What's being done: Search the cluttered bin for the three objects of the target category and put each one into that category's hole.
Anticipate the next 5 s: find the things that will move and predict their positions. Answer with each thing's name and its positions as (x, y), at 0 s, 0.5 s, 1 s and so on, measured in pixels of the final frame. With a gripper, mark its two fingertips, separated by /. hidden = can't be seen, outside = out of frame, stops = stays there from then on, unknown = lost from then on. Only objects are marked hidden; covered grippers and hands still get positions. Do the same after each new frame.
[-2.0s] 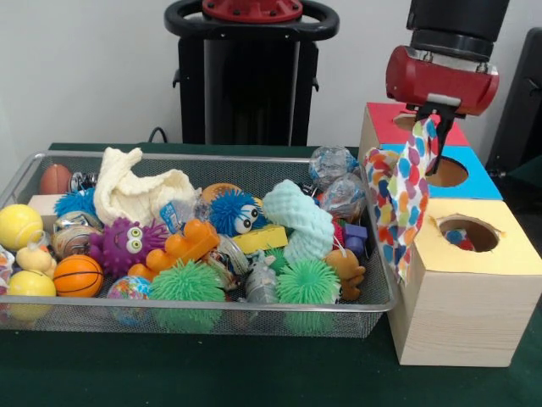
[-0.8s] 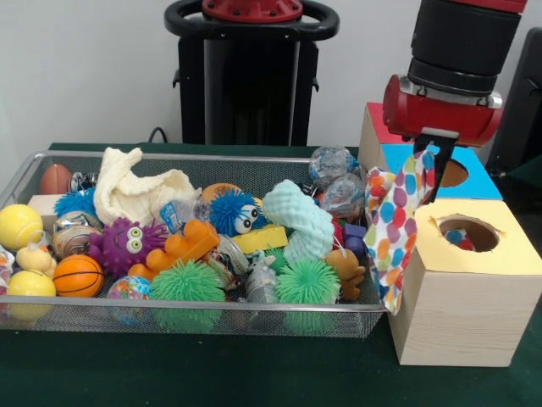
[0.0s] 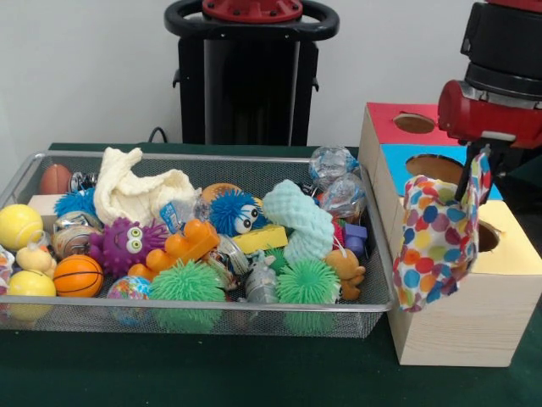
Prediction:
polka-dot cloth: (439, 235) (447, 239) (464, 229) (473, 227) (470, 230) (470, 230) (468, 231) stops
gripper: (464, 201)/(464, 201) (469, 208)/(469, 208) (447, 237)/(447, 237) (445, 258)/(445, 258) (446, 266)/(446, 266) (445, 268)/(445, 268) (439, 279)/(439, 279) (442, 282)/(442, 282) (442, 283)/(442, 283) (451, 286)/(438, 285) (451, 286)/(439, 285)

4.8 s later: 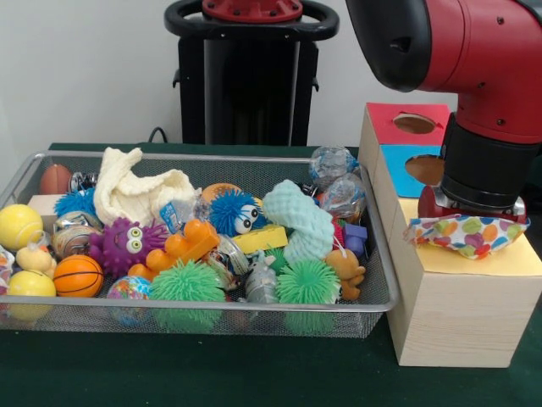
gripper: (451, 286)/(438, 285) (452, 286)/(439, 285) (452, 286)/(438, 285) (452, 286)/(438, 285) (456, 285)/(439, 284) (461, 264)/(439, 263) (475, 229)/(448, 226) (480, 219)/(445, 216) (478, 221)/(443, 218) (478, 221)/(443, 217) (454, 213)/(454, 213)

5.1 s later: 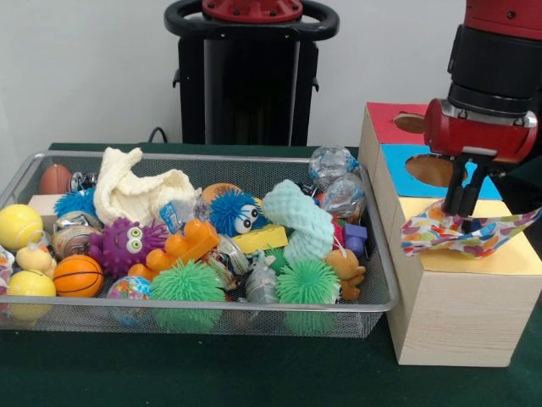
polka-dot cloth: (465, 231) (465, 234) (469, 234) (471, 231) (484, 220) (484, 219) (481, 217) (484, 219) (477, 222) (473, 223) (472, 223)
gripper: (450, 212)/(450, 212) (442, 213)/(442, 213) (435, 223)/(435, 223) (443, 226)/(443, 226) (469, 246)/(469, 246) (472, 270)/(472, 270) (475, 271)/(475, 271) (464, 244)/(464, 244) (485, 203)/(485, 203) (497, 174)/(497, 174) (486, 164)/(486, 164)

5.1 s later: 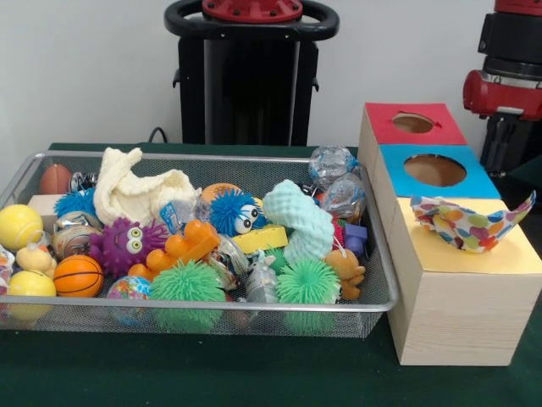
gripper: (485, 164)/(485, 164) (488, 165)/(488, 165) (503, 143)/(503, 143) outside outside outside outside outside outside outside outside

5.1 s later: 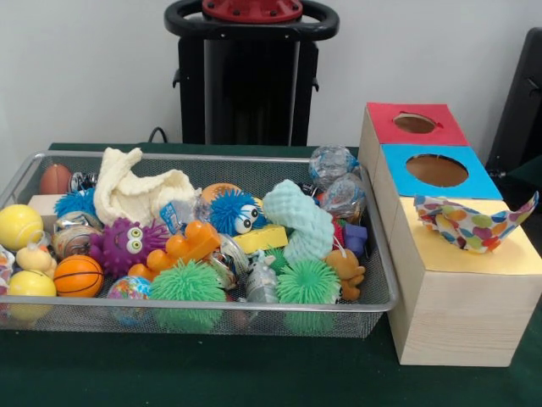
gripper: outside (482, 276)/(482, 276) (402, 272)/(402, 272) (389, 265)/(389, 265) (414, 241)/(414, 241) (437, 221)/(437, 221) (433, 219)/(433, 219) (419, 229)/(419, 229) (403, 245)/(403, 245) (393, 240)/(393, 240) (426, 223)/(426, 223)

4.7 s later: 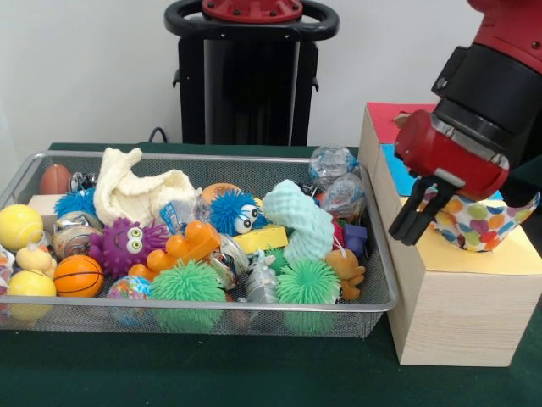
polka-dot cloth: (478, 219) (477, 213) (474, 219) (470, 227) (459, 230) (463, 225) (470, 222) (470, 222) (467, 224) stops
gripper: (416, 227)/(416, 227) (453, 212)/(453, 212) (428, 245)/(428, 245) (395, 298)/(395, 298) (397, 288)/(397, 288) (401, 245)/(401, 245) (408, 242)/(408, 242) (435, 271)/(435, 271) (466, 304)/(466, 304) (479, 308)/(479, 308) (489, 302)/(489, 302)

